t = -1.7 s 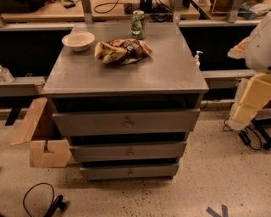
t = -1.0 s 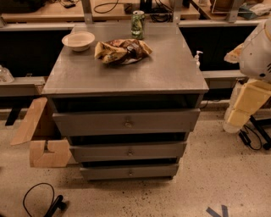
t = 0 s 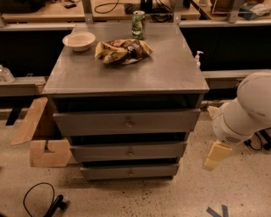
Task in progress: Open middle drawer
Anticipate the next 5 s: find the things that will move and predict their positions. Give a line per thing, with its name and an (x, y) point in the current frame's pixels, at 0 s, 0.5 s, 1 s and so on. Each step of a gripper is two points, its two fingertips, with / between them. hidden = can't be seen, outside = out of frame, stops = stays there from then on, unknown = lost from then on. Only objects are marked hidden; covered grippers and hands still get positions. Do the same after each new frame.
robot gripper: (208, 108)/(207, 169) (202, 107)/(199, 163) (194, 113)/(192, 167) (184, 124)/(187, 175) (175, 133)/(182, 181) (169, 135)/(177, 180) (167, 137)/(176, 179) (166, 138)/(176, 177) (166, 138)/(174, 176) (165, 138)/(171, 175) (164, 139)/(167, 169)

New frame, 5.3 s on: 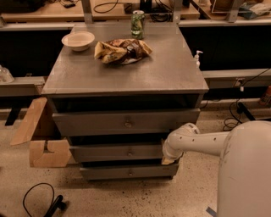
robot gripper: (163, 140)/(163, 164) (163, 141)/(163, 160) (163, 142)/(163, 157) (163, 142)/(163, 157) (163, 142)/(163, 157) (163, 142)/(163, 157) (163, 142)/(163, 157) (162, 141)/(164, 161) (161, 139)/(165, 169) (161, 137)/(165, 173) (161, 140)/(164, 172)

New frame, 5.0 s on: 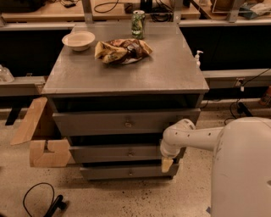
gray drawer with knob: (128, 150) (128, 152) (128, 154) (128, 156) stops
robot gripper: (161, 140)/(164, 172) (161, 145)/(163, 164) (161, 150)/(163, 161) (162, 153)/(164, 162) (163, 154)/(164, 164) (163, 155)/(165, 164) (163, 155)/(165, 164) (163, 155)/(165, 164) (163, 155)/(165, 164) (163, 151)/(166, 174) (164, 146)/(170, 183)

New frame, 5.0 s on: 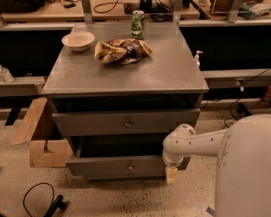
gray drawer with knob: (128, 157) (128, 157) (129, 157) (129, 158) (129, 159) (129, 161) (129, 163) (129, 164) (129, 166) stops
robot gripper: (164, 146)/(170, 183) (164, 146)/(169, 183) (163, 150)/(167, 182) (163, 157)/(166, 180) (164, 160)/(167, 178) (165, 164)/(167, 177) (166, 167)/(168, 177) (166, 169)/(168, 178) (167, 173)/(169, 182) stops

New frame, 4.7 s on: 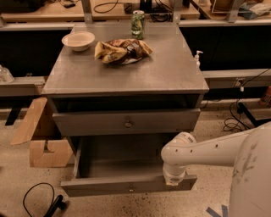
robot gripper: (168, 175)/(170, 184) (168, 175)/(170, 184) (168, 175)/(170, 184) (168, 175)/(170, 184) (168, 175)/(170, 184) (169, 167)/(172, 197) (169, 162)/(173, 202) (167, 154)/(171, 196) (162, 146)/(165, 176) (161, 154)/(163, 167) (161, 158)/(162, 164)

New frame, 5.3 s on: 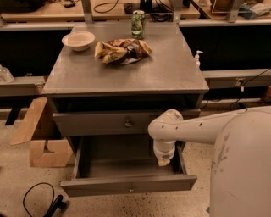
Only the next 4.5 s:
gray drawer with knob: (129, 167) (129, 167) (129, 167) (129, 167) (129, 167) (129, 169) (129, 171) (129, 172) stops
robot gripper: (160, 158)/(162, 165) (162, 162)/(164, 169) (162, 163)/(163, 170) (160, 165)/(162, 172) (158, 169)/(160, 175) (159, 174)/(161, 179) (159, 176)/(161, 182) (159, 179)/(161, 184) (158, 182)/(160, 188) (158, 183)/(160, 188)

